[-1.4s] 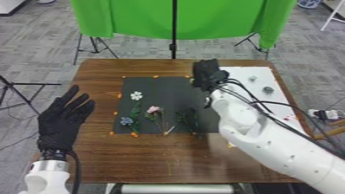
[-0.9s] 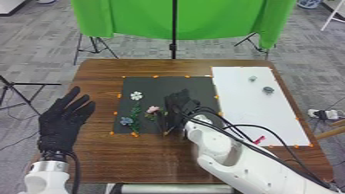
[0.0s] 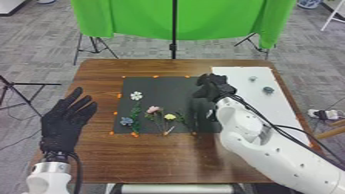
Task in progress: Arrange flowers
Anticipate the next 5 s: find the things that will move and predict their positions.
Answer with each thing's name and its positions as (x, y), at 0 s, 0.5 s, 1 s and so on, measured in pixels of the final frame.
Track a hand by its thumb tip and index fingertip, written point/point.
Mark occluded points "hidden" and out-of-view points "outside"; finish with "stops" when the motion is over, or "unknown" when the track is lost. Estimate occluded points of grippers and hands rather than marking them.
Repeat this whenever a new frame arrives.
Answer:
dark blue flower: (268, 90) hidden hidden hidden hidden hidden (185, 109) stops
right hand: (195, 95)/(198, 82) (251, 85)/(257, 75) (260, 92)/(265, 86) (254, 90)/(257, 84) (235, 96)/(237, 88) (213, 103)/(213, 95) (191, 110)/(190, 101) (213, 93)/(215, 83) (242, 75)/(247, 65) (247, 81)/(251, 72) (251, 86)/(255, 78)

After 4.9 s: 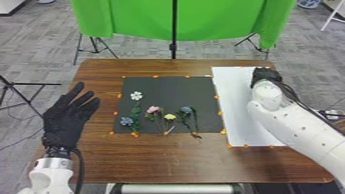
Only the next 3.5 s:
left hand: (93, 109)/(98, 100) (91, 111)/(96, 101) (89, 112)/(95, 102) (89, 113)/(95, 103) (89, 112)/(95, 102) (90, 112)/(95, 102) (90, 113)/(95, 104) (90, 116)/(95, 107)
right hand: (252, 86)/(255, 77) (249, 95)/(254, 86) (246, 109)/(253, 99) (252, 108)/(256, 99) (222, 109)/(225, 100) (207, 115)/(211, 105) (209, 109)/(209, 99) (226, 96)/(217, 85)

